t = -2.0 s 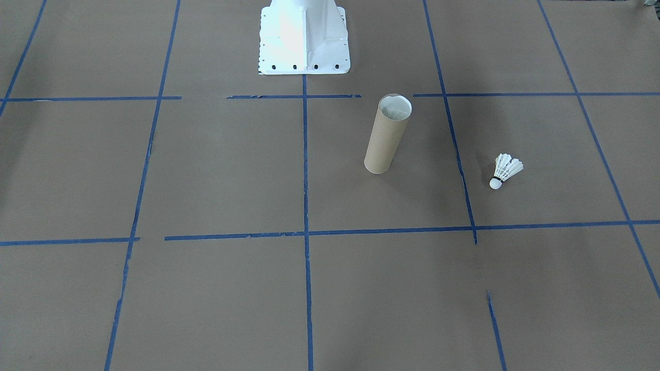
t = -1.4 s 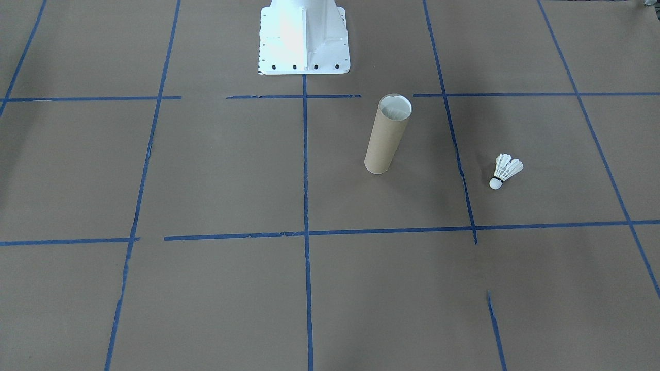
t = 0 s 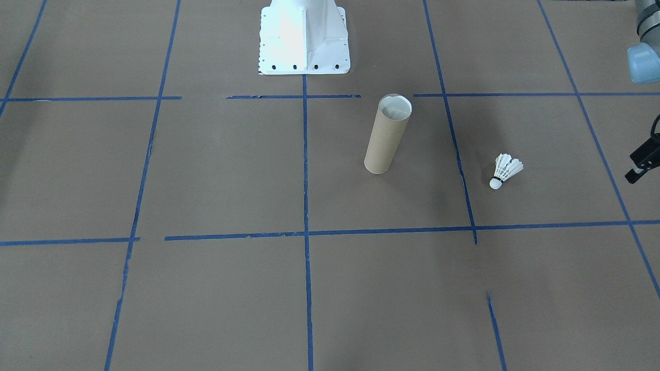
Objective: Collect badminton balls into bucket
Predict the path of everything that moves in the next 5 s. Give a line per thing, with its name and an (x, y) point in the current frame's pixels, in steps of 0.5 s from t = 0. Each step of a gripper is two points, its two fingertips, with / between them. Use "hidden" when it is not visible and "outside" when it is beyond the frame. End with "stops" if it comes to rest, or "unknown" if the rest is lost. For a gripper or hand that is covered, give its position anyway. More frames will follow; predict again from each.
white badminton shuttlecock: (505, 170) (505, 170) (505, 170) (505, 170) (505, 169) (503, 161) (500, 153) (498, 145) (496, 128) (492, 110) (469, 102)
robot gripper: (628, 176)/(632, 181) (577, 165)/(581, 170) (546, 161)/(550, 166) (527, 161)/(532, 165) (510, 161)/(514, 164) (507, 152)/(511, 155) (504, 144)/(508, 146) (500, 135)/(504, 137) (494, 117)/(499, 119) (488, 99)/(492, 101) (461, 93)/(466, 93)

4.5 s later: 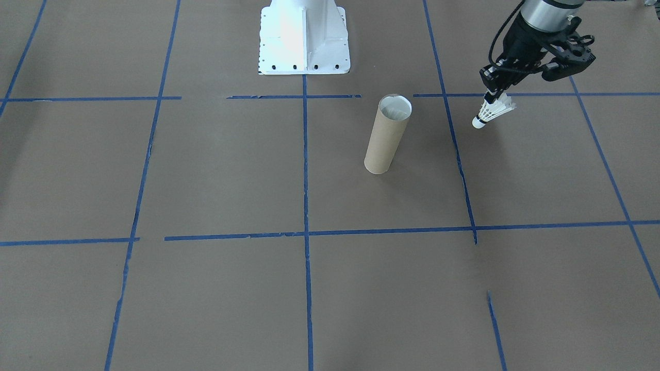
white badminton shuttlecock: (493, 110) (470, 102) (447, 94) (426, 89) (412, 98) (398, 106) (394, 109) stops
robot gripper: (489, 99)/(493, 101) (462, 93)/(466, 94) (435, 86)/(440, 86) (411, 82)/(416, 81) (396, 88)/(402, 87) (382, 93)/(387, 92) (430, 104)/(435, 103) (509, 118)/(514, 117) (587, 131)/(592, 130) outside outside

